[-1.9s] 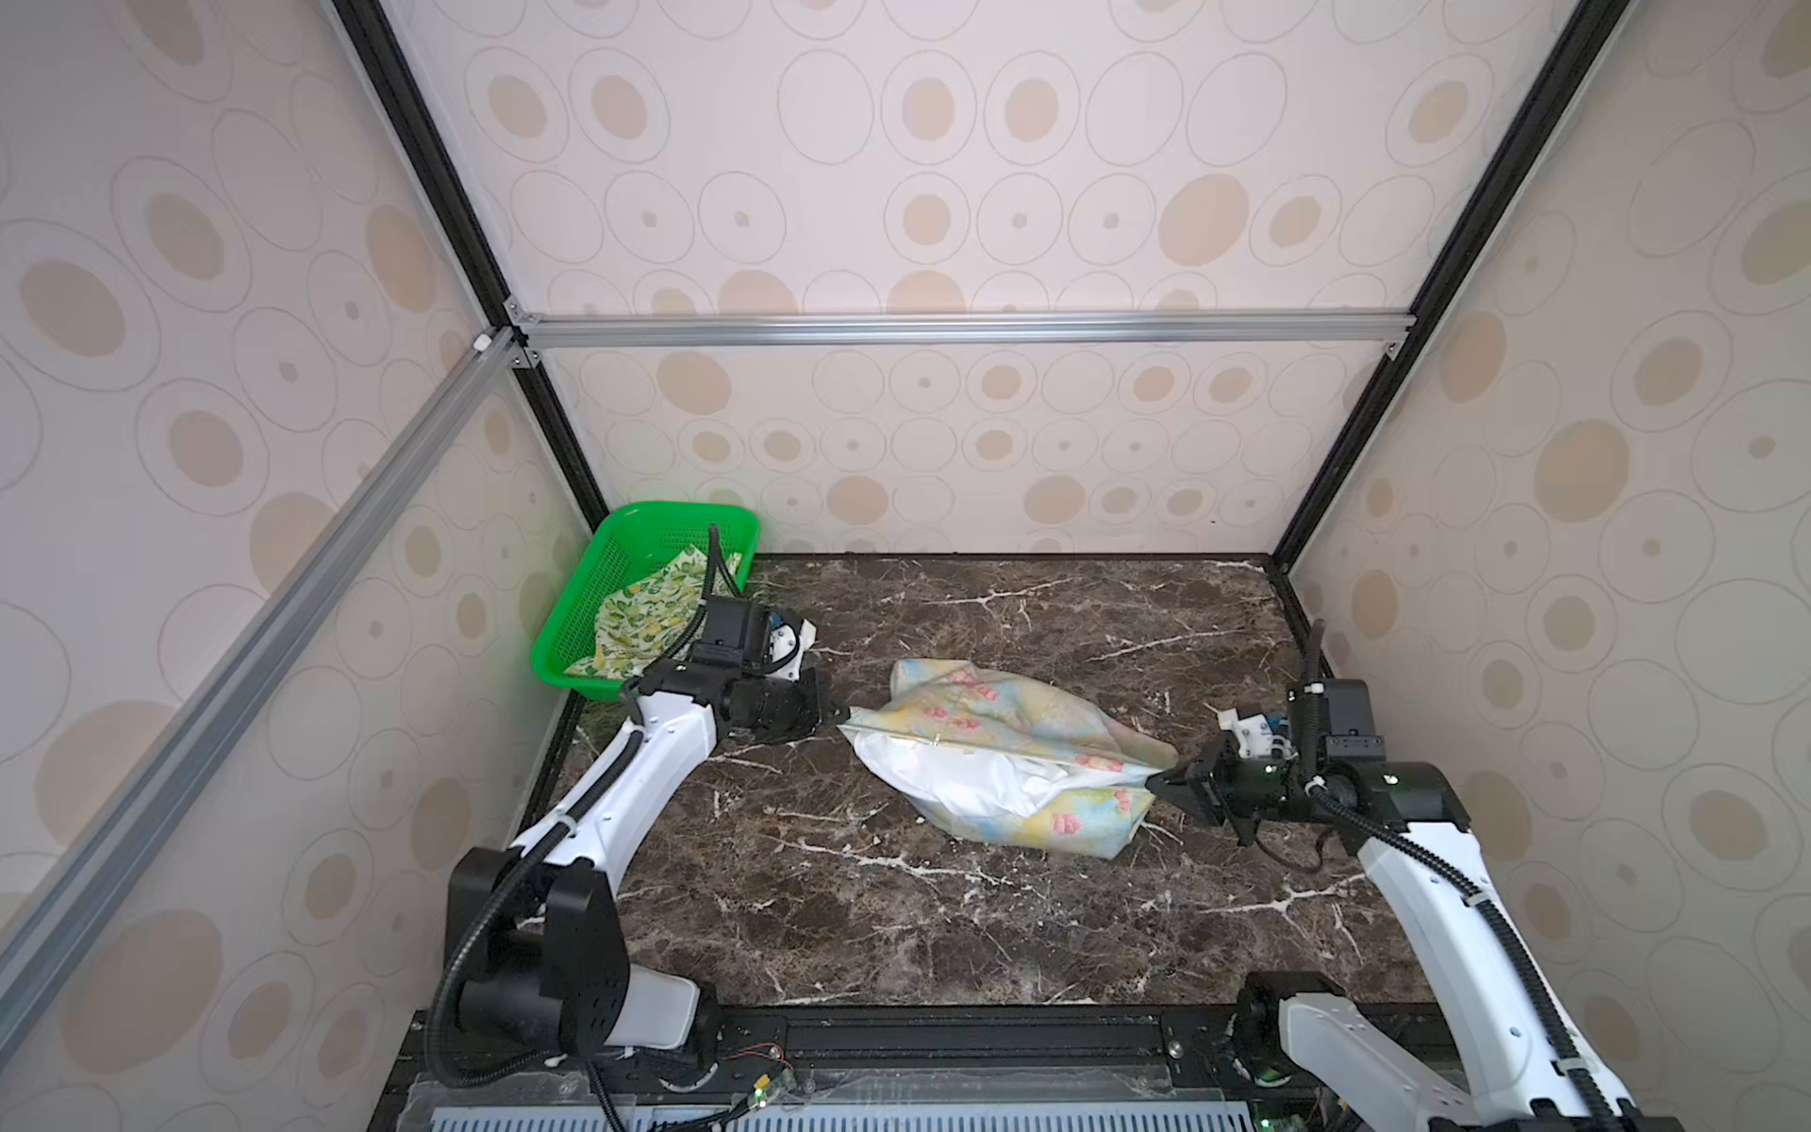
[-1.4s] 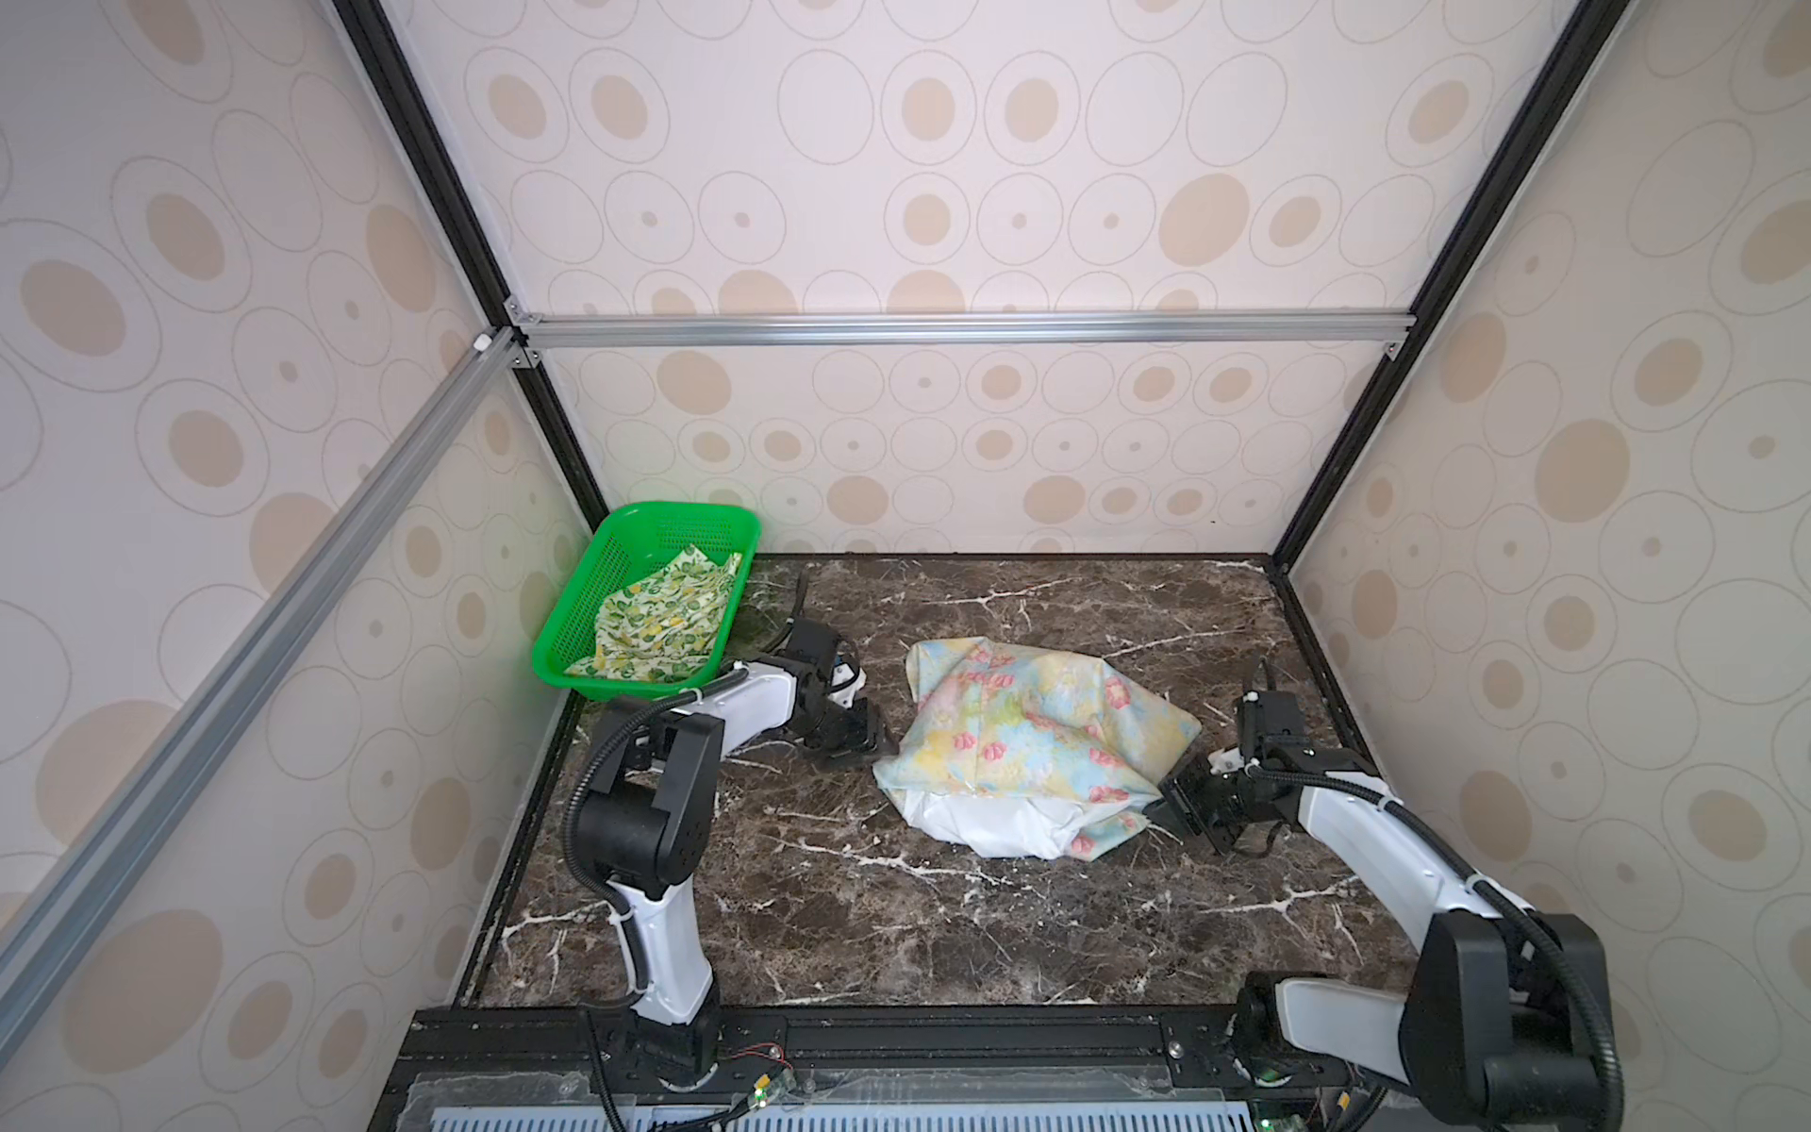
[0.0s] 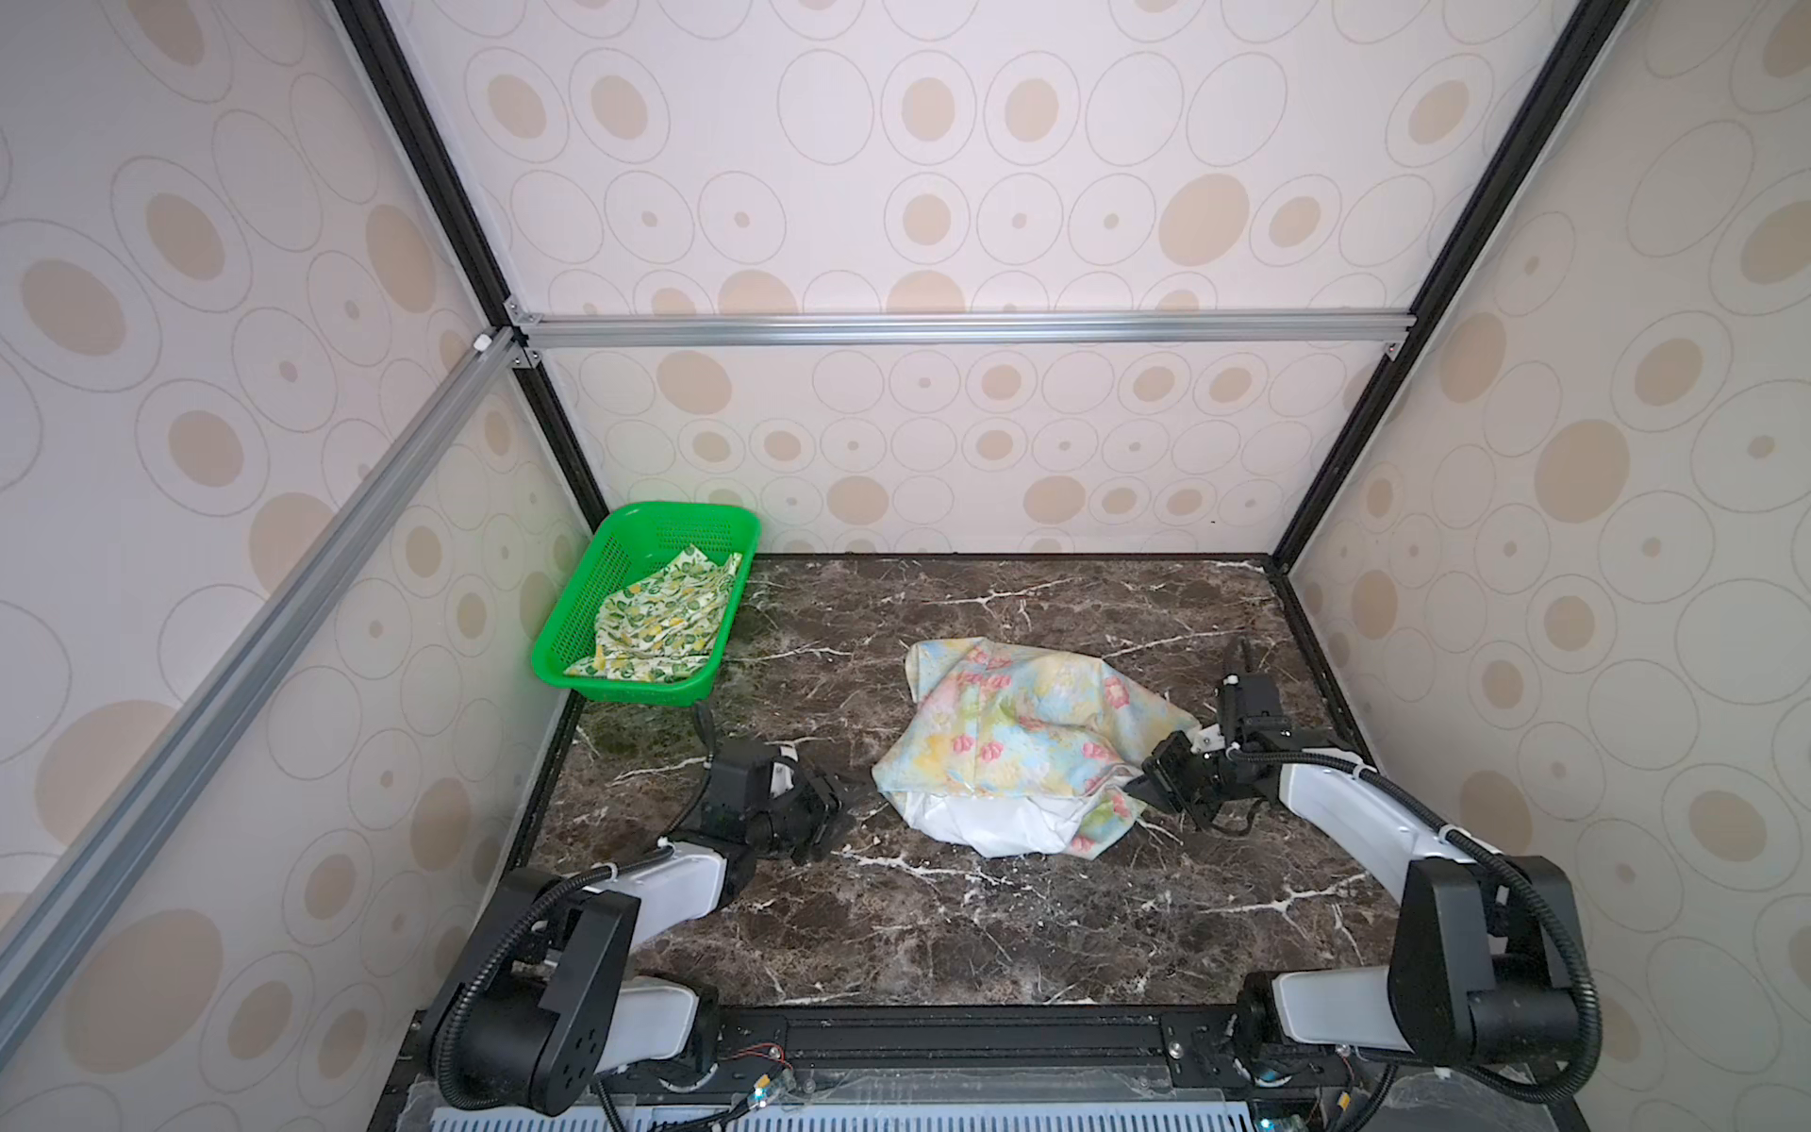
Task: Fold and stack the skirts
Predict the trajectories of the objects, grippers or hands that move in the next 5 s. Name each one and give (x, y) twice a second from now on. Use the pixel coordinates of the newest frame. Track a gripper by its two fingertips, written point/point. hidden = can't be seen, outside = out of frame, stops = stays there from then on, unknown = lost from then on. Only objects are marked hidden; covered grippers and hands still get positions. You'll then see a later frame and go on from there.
pastel floral skirt: (1027, 744) (1027, 744) (1027, 744) (1027, 744) (1027, 744) (1027, 744) (1029, 741) (1021, 733) (1005, 724) (994, 733) (987, 769)
robot's left gripper: (855, 818)/(871, 786) (854, 804)/(862, 784) (891, 754)/(916, 732) (858, 752)/(896, 749) (857, 765)/(883, 773) (876, 791)/(903, 804) (883, 773)/(902, 781) (897, 742)/(898, 742) (865, 639)/(866, 640) (879, 654)/(881, 654) (900, 717)/(936, 726)
robot's right gripper: (1128, 790)/(1128, 790) (1126, 784)/(1126, 784) (1126, 784)/(1126, 785) (1123, 786)/(1123, 786) (1118, 786)/(1118, 786) (1115, 786)/(1115, 787) (1113, 786)/(1113, 786) (1119, 768)/(1119, 769) (1129, 694)/(1130, 694) (1105, 779)/(1105, 780) (1123, 784)/(1143, 801)

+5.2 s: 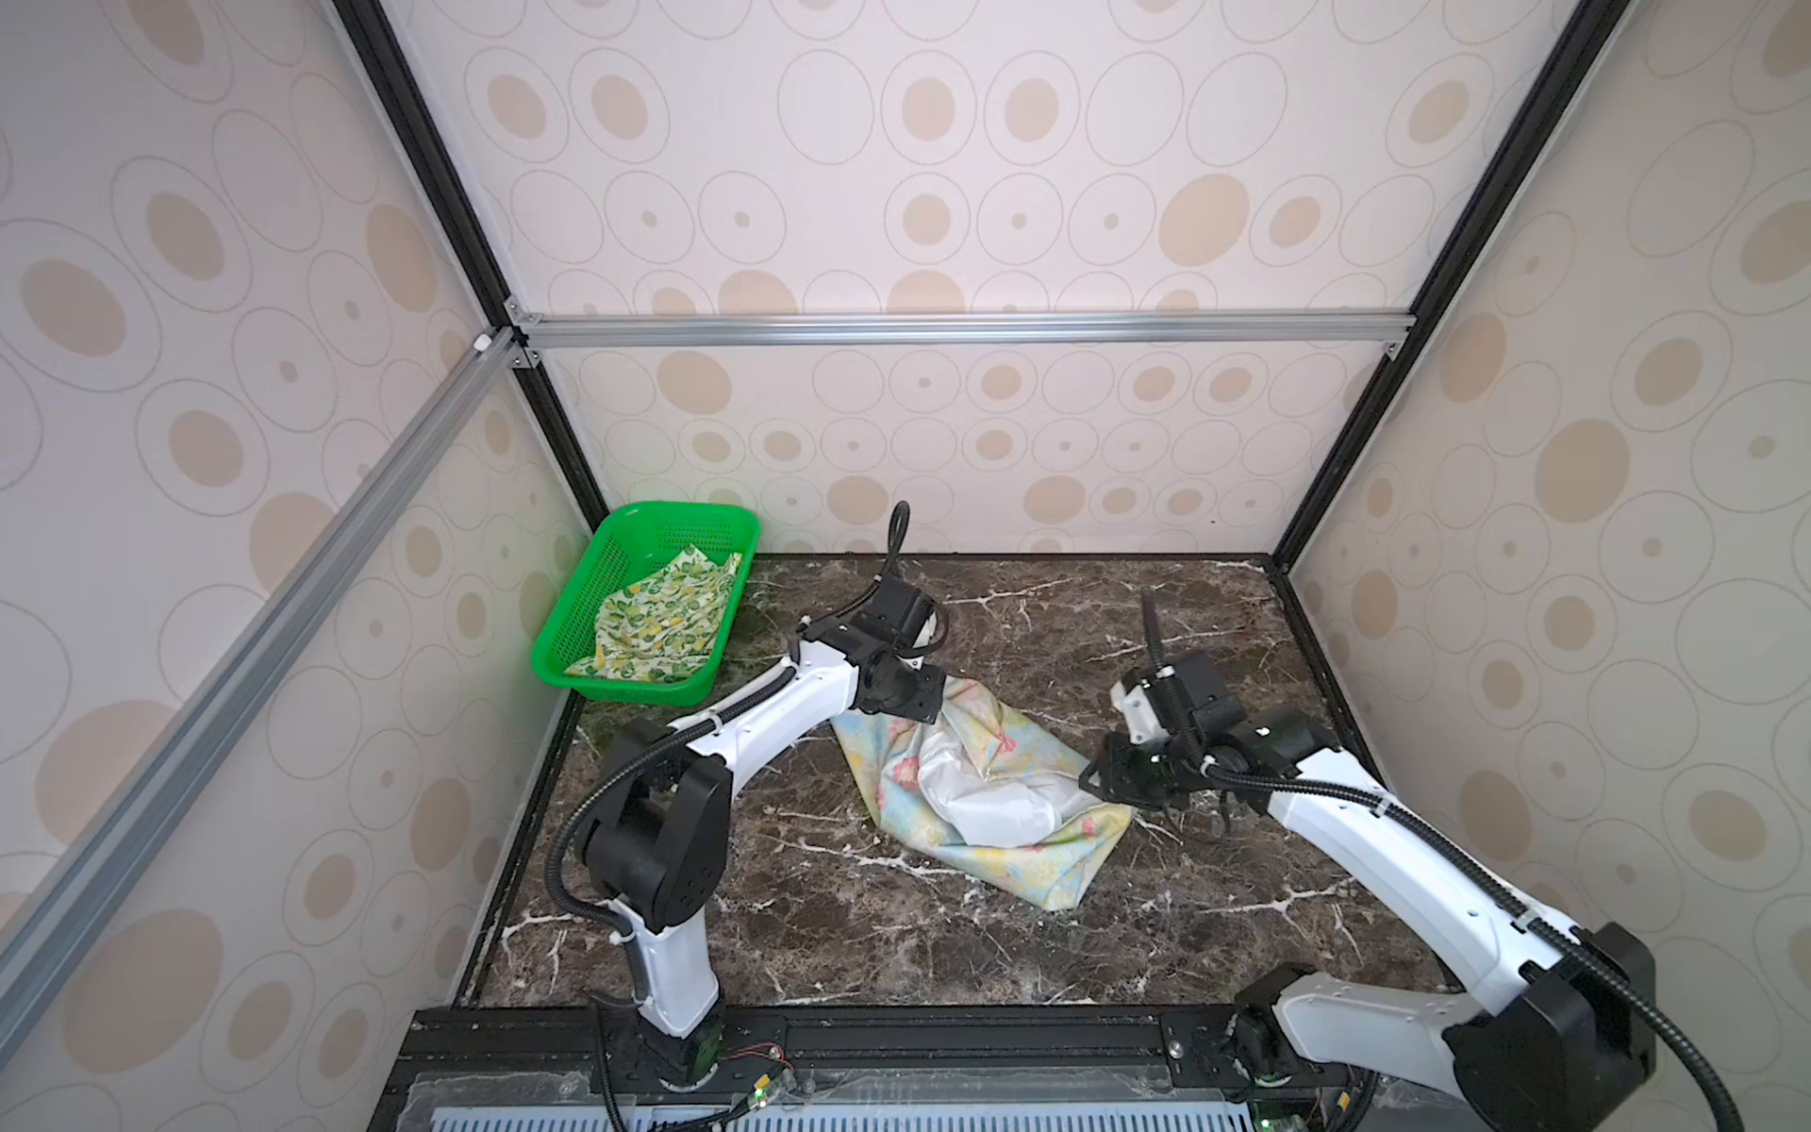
robot's left gripper: (900, 696)/(937, 704) (841, 715)/(879, 714) (844, 711)/(882, 710) (846, 716)/(883, 714) (850, 716)/(886, 714) (851, 715)/(886, 713) (851, 715)/(887, 712) (860, 692)/(896, 689) (875, 712)/(912, 713) (971, 731)/(1012, 743) (977, 720)/(1018, 737)
robot's right gripper: (1082, 782)/(1102, 787) (978, 838)/(1004, 824) (1034, 757)/(1036, 757) (1036, 751)/(1061, 746) (1006, 814)/(1022, 808) (993, 820)/(1018, 811) (1011, 805)/(1012, 804) (1006, 736)/(1006, 735) (997, 879)/(1026, 861) (1113, 818)/(1154, 820) (1095, 817)/(1132, 821)

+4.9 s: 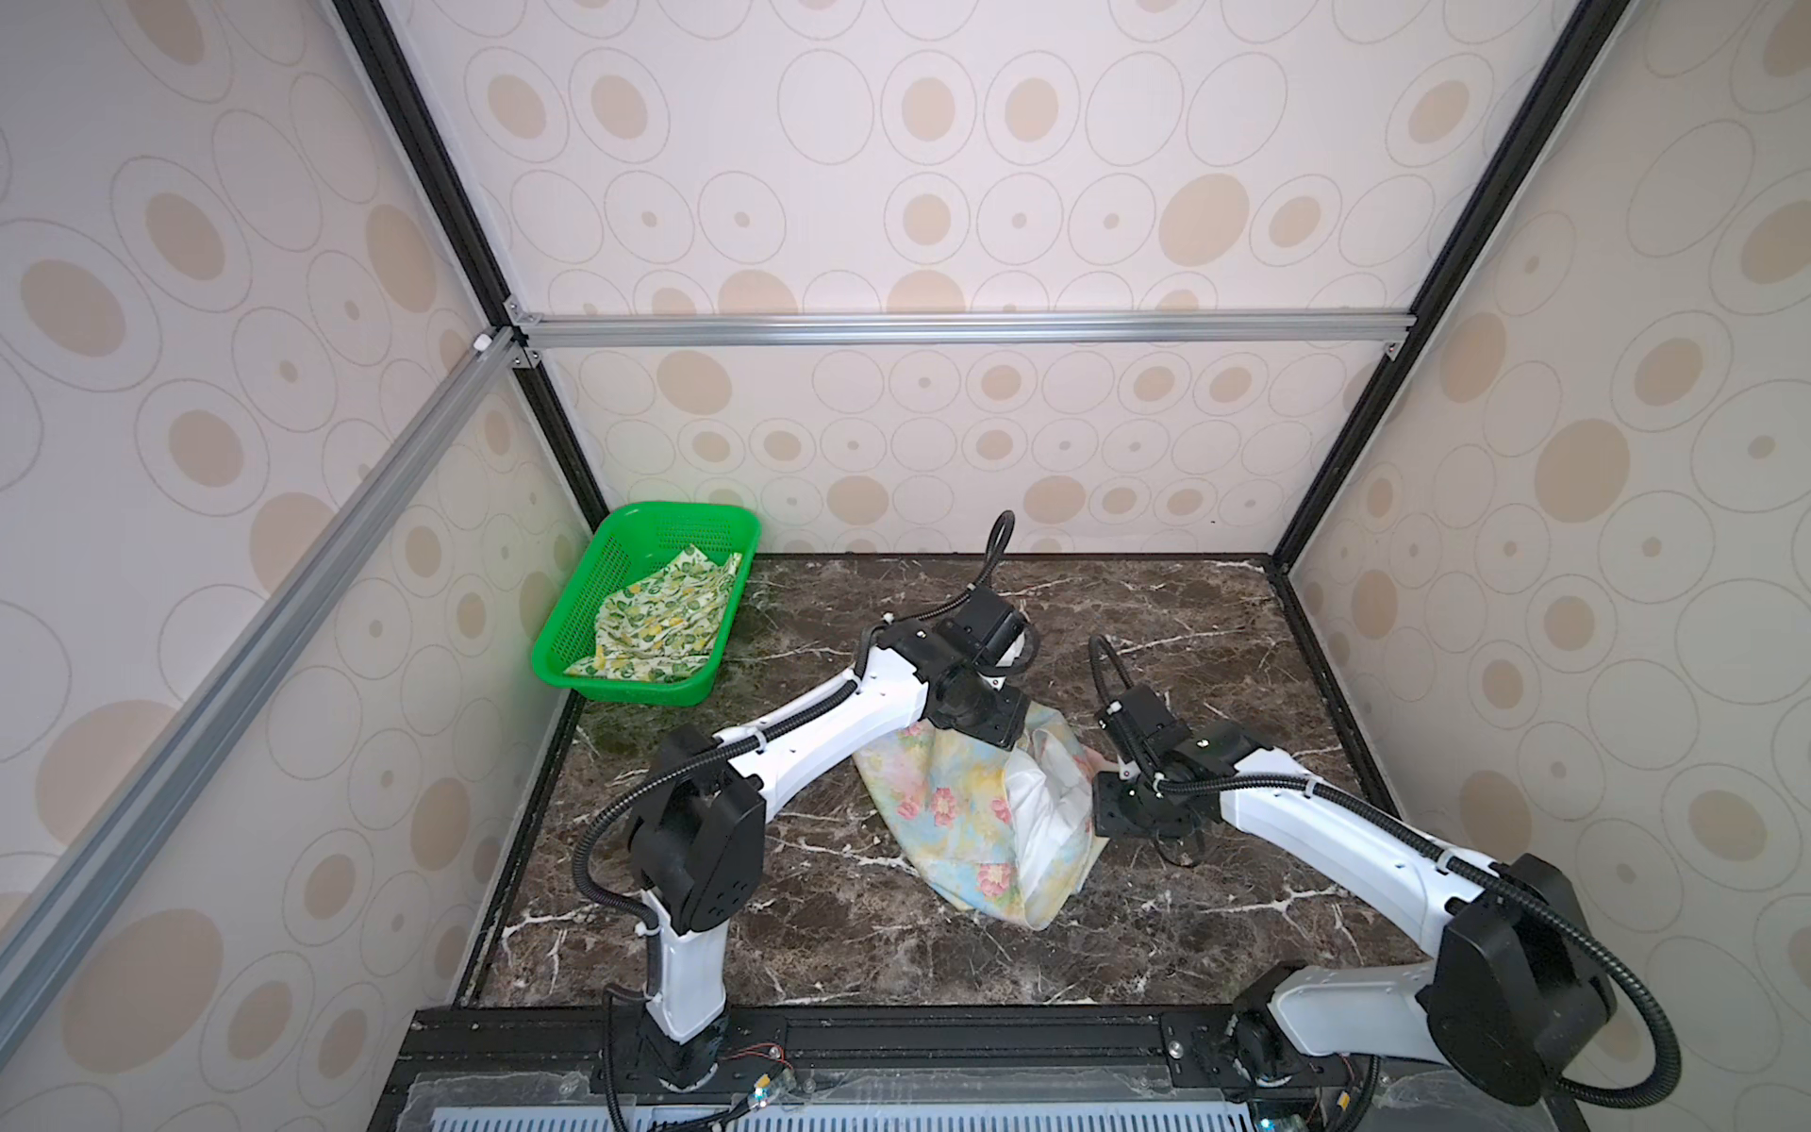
pastel floral skirt: (985, 795) (983, 795) (982, 795) (982, 792) (1019, 659) (993, 580) (990, 608) (999, 568) (1002, 736) (1003, 762) (1005, 790)
robot's left gripper: (978, 719)/(1021, 735) (988, 741)/(1028, 759) (987, 752)/(1005, 761) (984, 755)/(985, 755) (874, 525)/(875, 525) (820, 491)/(821, 491) (842, 474)/(843, 474) (834, 516)/(835, 516) (847, 780)/(848, 780) (805, 760)/(840, 757) (852, 734)/(877, 732)
robot's right gripper: (1097, 819)/(1135, 822) (1091, 818)/(1126, 822) (1086, 816)/(1118, 821) (1094, 818)/(1095, 818) (1153, 599)/(1154, 599) (1197, 564)/(1198, 565) (1162, 534)/(1163, 534) (1157, 583)/(1157, 583) (1155, 835)/(1155, 835) (1156, 803)/(1184, 813) (1143, 811)/(1144, 811)

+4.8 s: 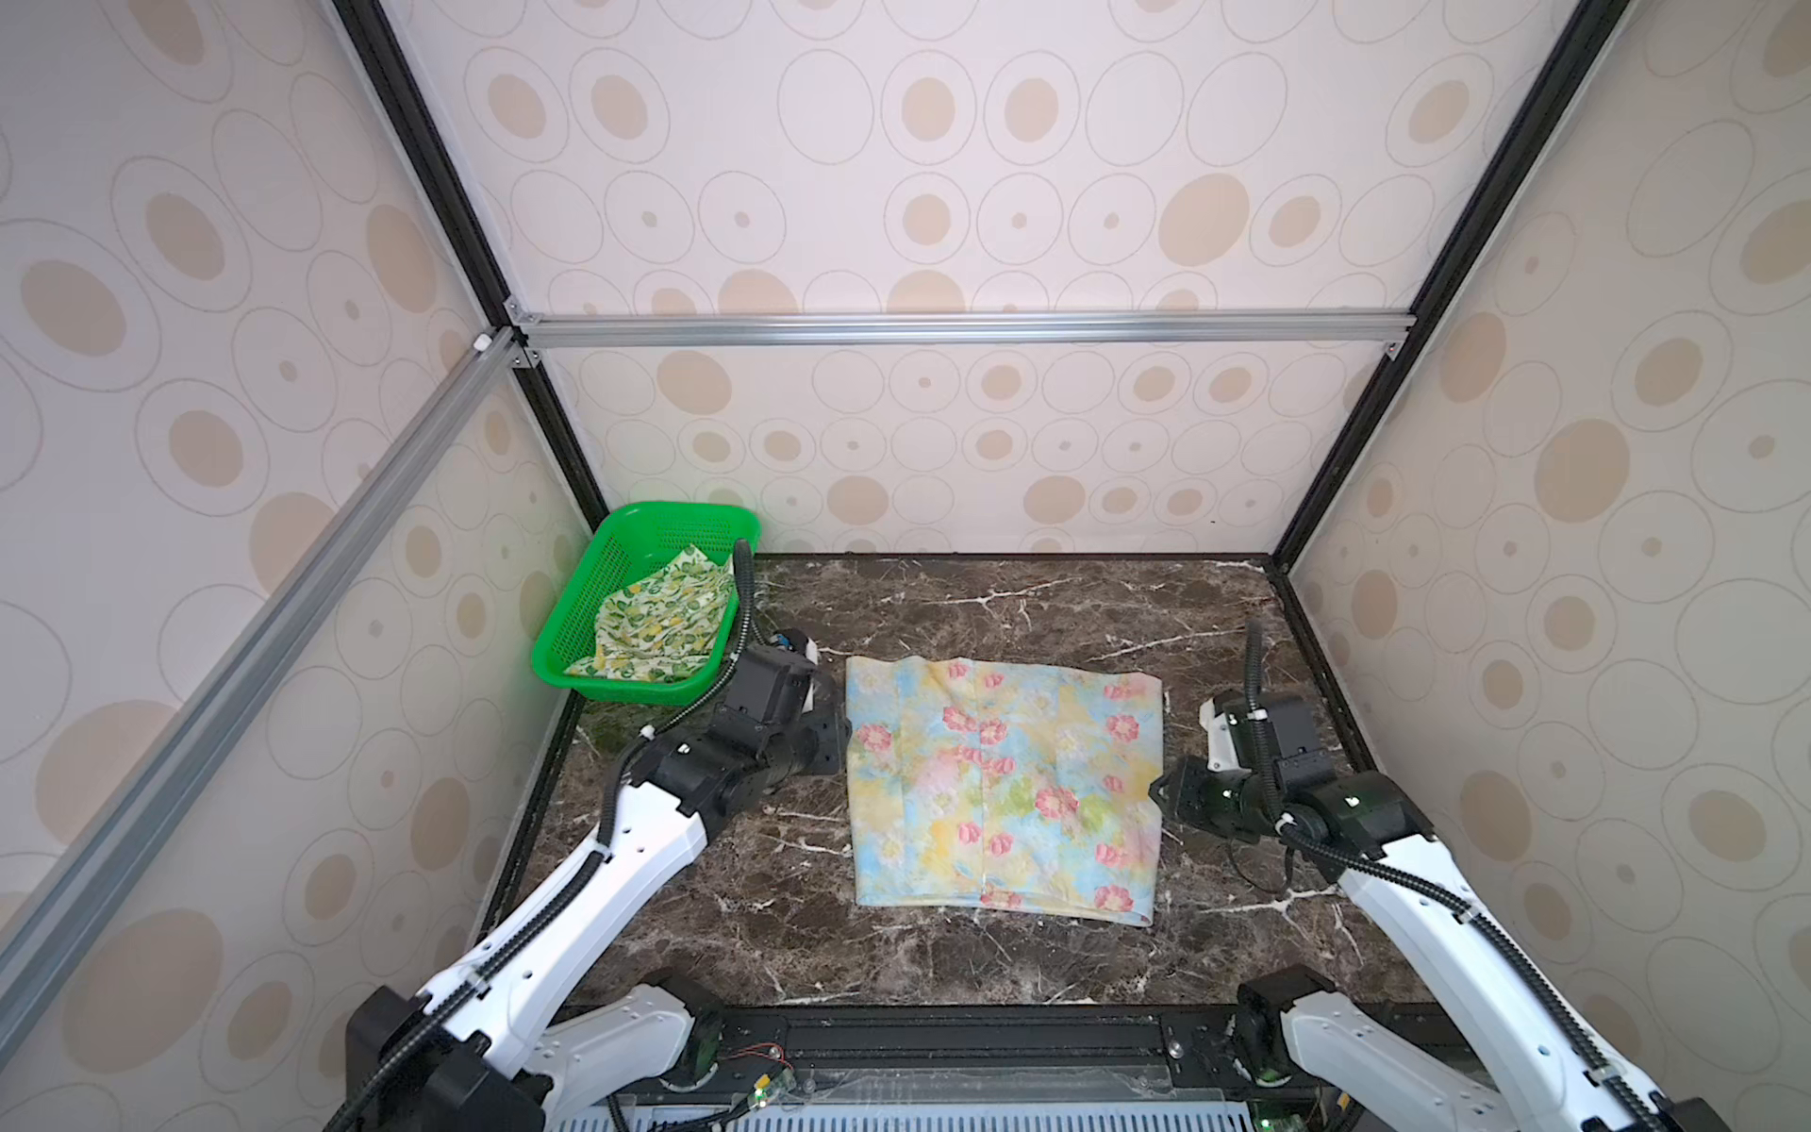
pastel floral skirt: (1005, 790) (1005, 790) (996, 761) (989, 747) (988, 744) (983, 728) (982, 724) (982, 724) (993, 729) stops
robot's left gripper: (816, 730)/(848, 729) (879, 743)/(899, 742) (879, 710)/(900, 709) (870, 710)/(892, 708) (875, 741)/(896, 740) (902, 787)/(923, 787) (974, 818)/(994, 820) (992, 850)/(1011, 851) (1036, 862)/(1054, 865) (914, 759)/(945, 757) (809, 765)/(847, 752)
robot's right gripper: (1152, 791)/(1174, 799) (1140, 825)/(1141, 826) (1128, 767)/(1128, 767) (1116, 730)/(1116, 730) (1130, 778)/(1131, 778) (1133, 743)/(1133, 743) (1102, 742)/(1102, 743) (1111, 770)/(1112, 771) (1116, 768)/(1116, 768) (1095, 805)/(1107, 808) (1049, 807)/(1067, 807)

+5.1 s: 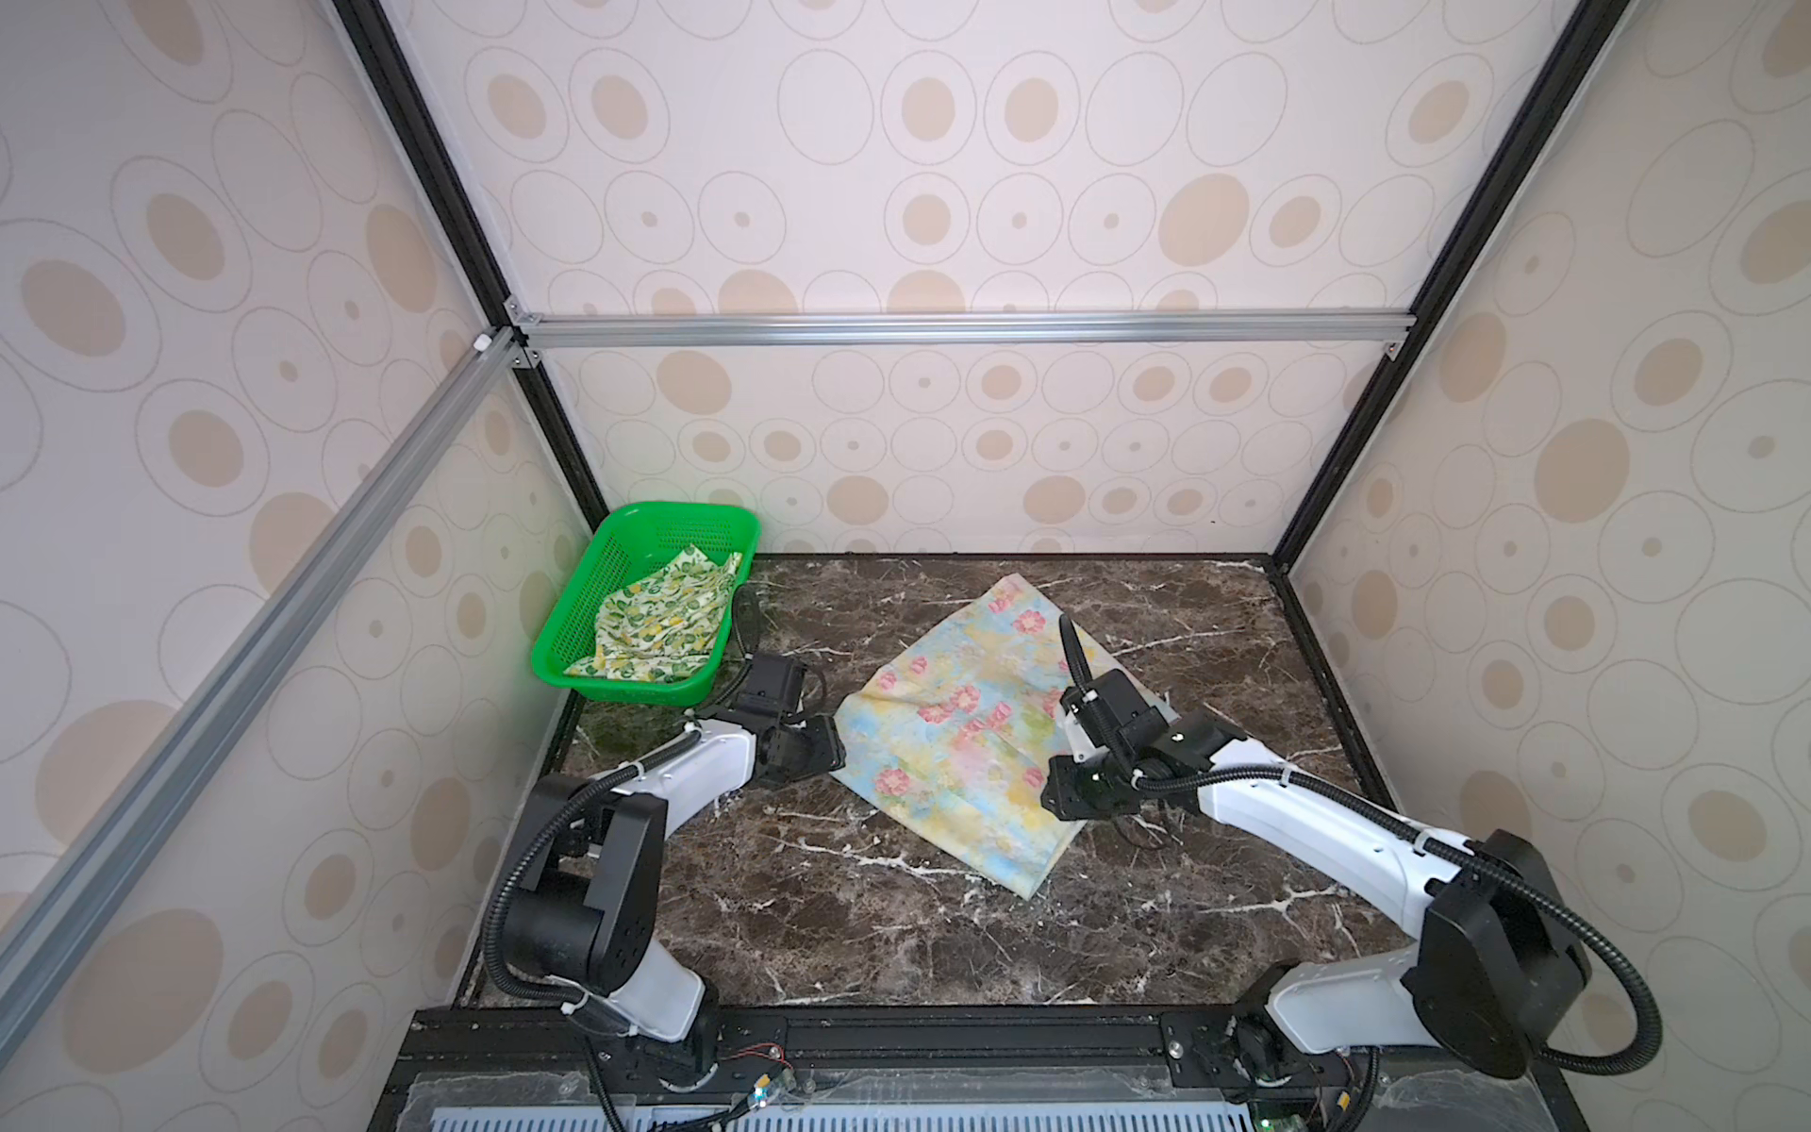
pastel floral skirt: (996, 730) (996, 730) (996, 730) (996, 730) (996, 730) (995, 731) (988, 734) (965, 739) (947, 746) (938, 756) (929, 766)
robot's left gripper: (804, 766)/(842, 753) (795, 769)/(826, 754) (800, 752)/(821, 741) (810, 747)/(811, 746) (809, 745)/(810, 745) (807, 741)/(808, 741) (802, 741)/(803, 740) (768, 700)/(769, 700) (738, 709)/(739, 708) (760, 662)/(761, 661) (842, 622)/(843, 621)
robot's right gripper: (1044, 801)/(1061, 801) (1029, 794)/(1045, 794) (1026, 795)/(1042, 795) (1019, 821)/(1043, 813) (1007, 876)/(1035, 852) (1003, 891)/(1027, 867) (1010, 888)/(1011, 886) (994, 857)/(995, 856) (968, 906)/(969, 905) (955, 888)/(956, 887) (992, 850)/(993, 849)

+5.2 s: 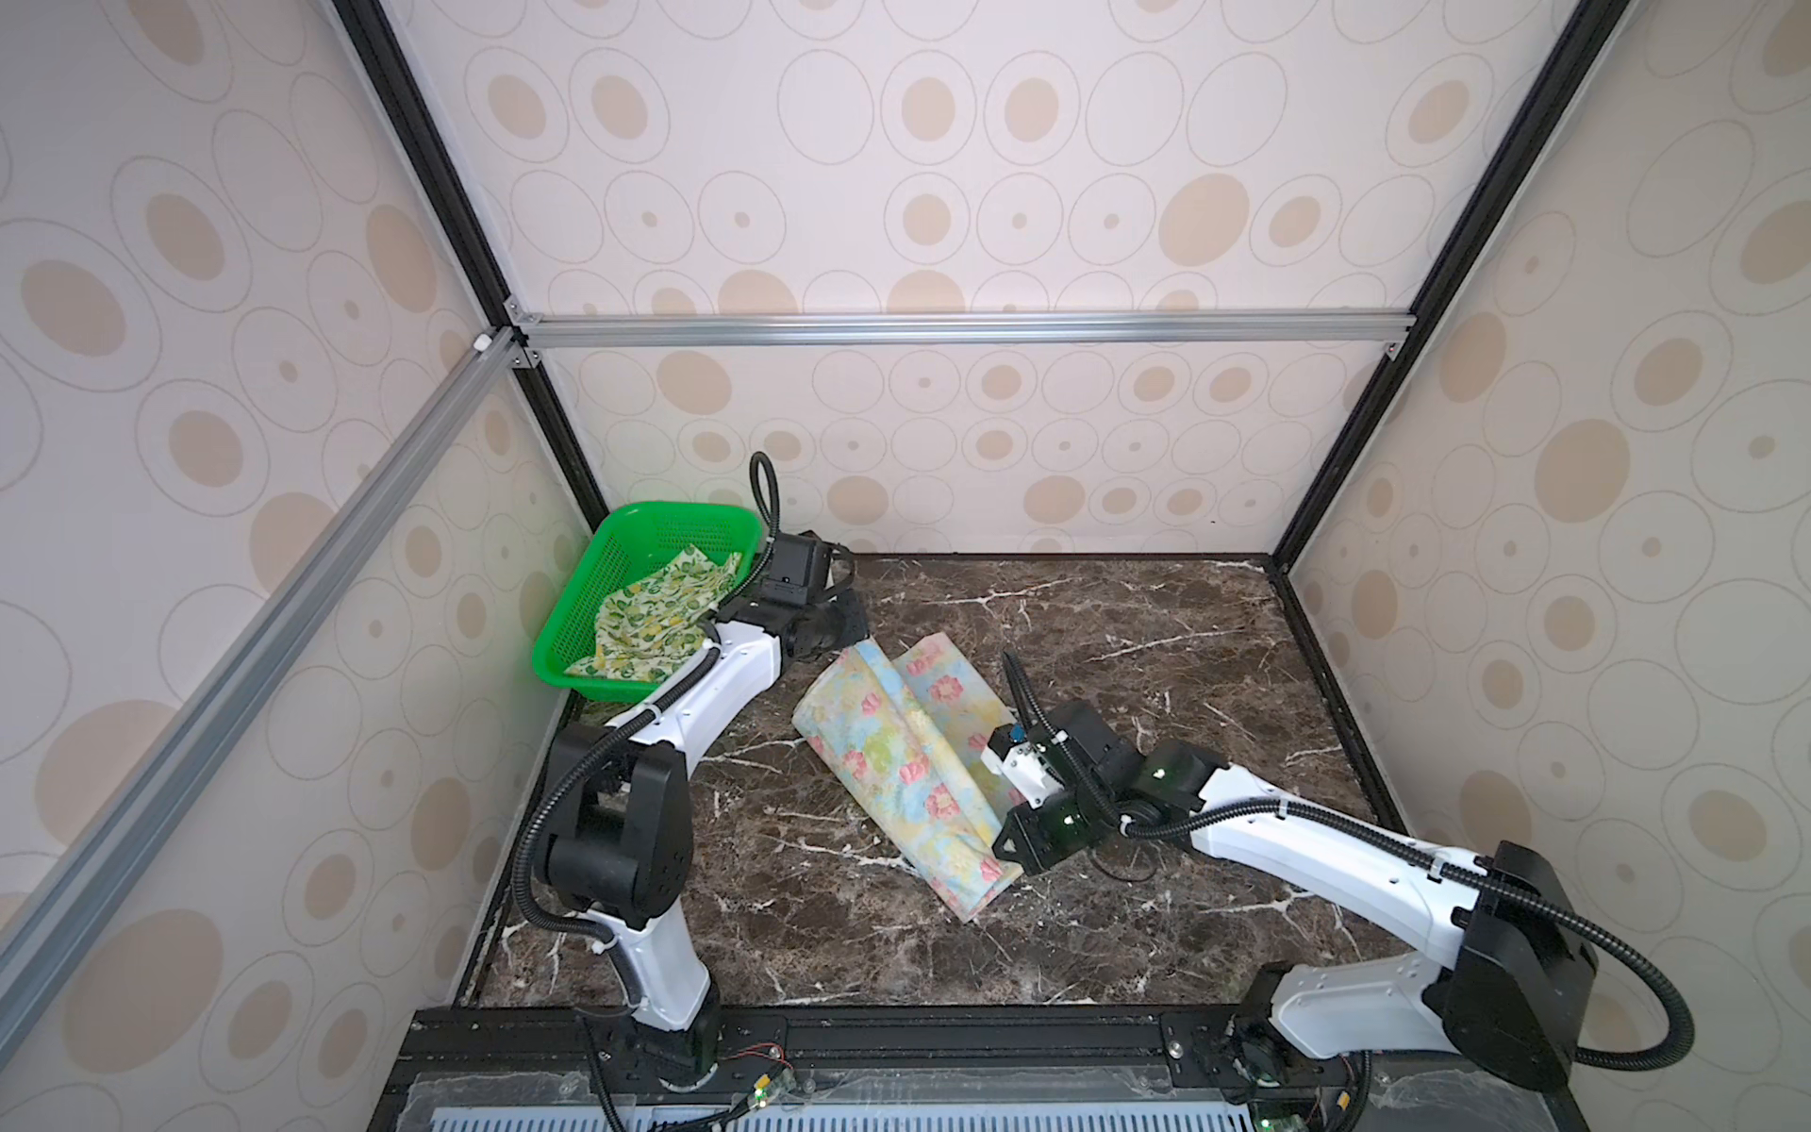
pastel floral skirt: (925, 770) (930, 758) (936, 753) (941, 751) (956, 749) (971, 747) (980, 746) (988, 743) stops
robot's left gripper: (851, 620)/(852, 620) (845, 601)/(846, 601) (877, 589)/(878, 589) (894, 584)/(895, 584) (940, 585)/(941, 585) (961, 599)/(962, 599) (976, 599)/(977, 599) (977, 602)/(977, 601) (978, 596)/(979, 596) (972, 606)/(996, 597) (947, 650)/(970, 645)
robot's right gripper: (998, 852)/(999, 851) (998, 847)/(999, 846) (1000, 846)/(1001, 846) (1011, 839)/(1011, 839) (1032, 831)/(1033, 831) (1049, 827)/(1050, 827) (1058, 828)/(1059, 829) (1064, 819)/(1065, 819) (1072, 811)/(1075, 811) (1074, 798)/(1104, 798) (1064, 802)/(1091, 802)

